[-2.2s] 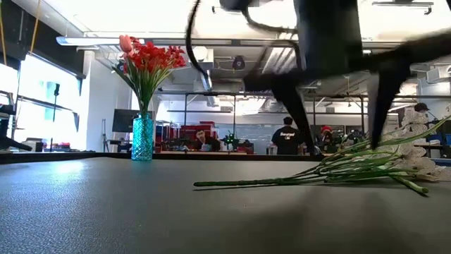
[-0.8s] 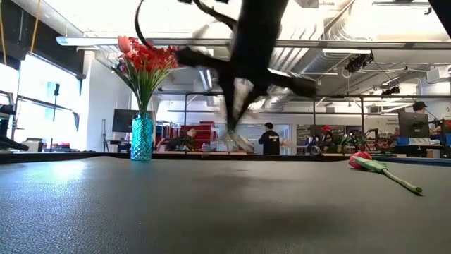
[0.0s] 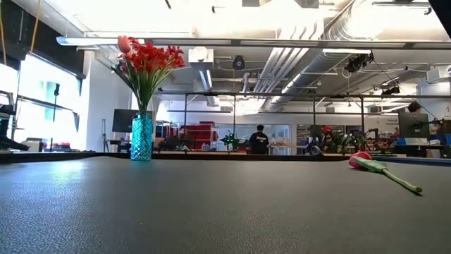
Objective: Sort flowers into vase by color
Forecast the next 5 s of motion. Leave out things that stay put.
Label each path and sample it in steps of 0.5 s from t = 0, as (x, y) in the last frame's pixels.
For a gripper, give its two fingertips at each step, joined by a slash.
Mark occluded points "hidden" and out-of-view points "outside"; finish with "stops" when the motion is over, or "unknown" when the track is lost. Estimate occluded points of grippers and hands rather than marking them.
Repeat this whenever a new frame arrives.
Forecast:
right gripper: outside outside outside outside outside outside outside outside outside (183, 10)/(206, 23) (188, 23)/(211, 34)

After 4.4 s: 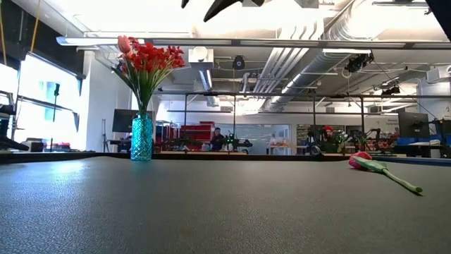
right gripper: (183, 8)/(205, 21) (187, 21)/(210, 32) (190, 31)/(214, 41) (191, 34)/(215, 44) (192, 36)/(216, 46) (189, 37)/(213, 48) (182, 30)/(206, 47) (172, 16)/(196, 40) (175, 14)/(201, 40) (189, 11)/(217, 39) (221, 24)/(250, 44)

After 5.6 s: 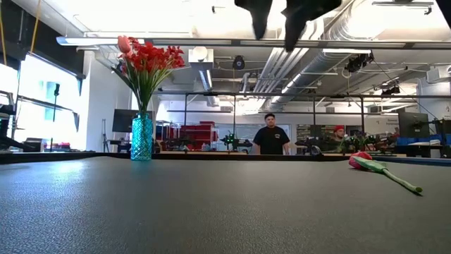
red rose with green stem: (378, 169) (378, 169) (378, 169) (378, 169) (378, 168) (379, 168) (376, 167) (368, 166) (367, 166) (374, 167) (349, 162)
left gripper: outside outside outside outside outside outside (181, 29)/(180, 27) (169, 26)/(168, 24) (160, 26)/(159, 24) (157, 27)/(156, 25) (155, 28)/(155, 26)
right gripper: (259, 40)/(289, 52) (273, 47)/(300, 54) (271, 59)/(307, 71) (374, 136)/(406, 125) (393, 159)/(427, 150) (391, 167)/(428, 167) (385, 171)/(422, 175) (371, 167)/(404, 171) (369, 167)/(393, 169) (377, 170)/(391, 170) (362, 164)/(370, 162)

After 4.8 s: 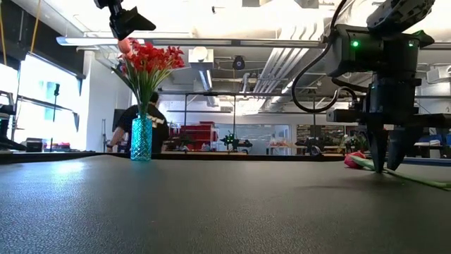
red rose with green stem: (381, 169) (295, 118) (235, 36) (232, 5) (239, 4) (244, 4) hidden hidden hidden hidden hidden
left gripper: (156, 28)/(155, 26) (157, 23)/(156, 21) (159, 17)/(159, 16) outside outside outside outside outside outside outside outside
right gripper: (379, 173)/(391, 171) (312, 119)/(317, 119) (249, 59)/(253, 60) outside outside outside (228, 21)/(238, 39) (228, 21)/(238, 39) (228, 18)/(239, 36) (230, 10)/(242, 29) (233, 4)/(245, 23)

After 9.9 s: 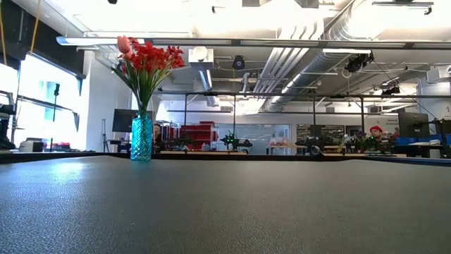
left gripper: outside (133, 1)/(132, 0) (129, 14)/(128, 12) (117, 23)/(116, 20) (111, 29)/(110, 26) (113, 36)/(112, 33) (119, 41)/(119, 37) (116, 40)/(116, 37) (111, 43)/(110, 40) (108, 48)/(107, 45) (106, 55)/(105, 52)
right gripper: outside (277, 1)/(278, 4) outside (299, 13)/(300, 16) (318, 11)/(318, 14) (327, 11)/(328, 15) (328, 11)/(329, 15) (337, 16)/(338, 20) (339, 29)/(340, 33) (345, 42)/(346, 46) (350, 55)/(350, 59)

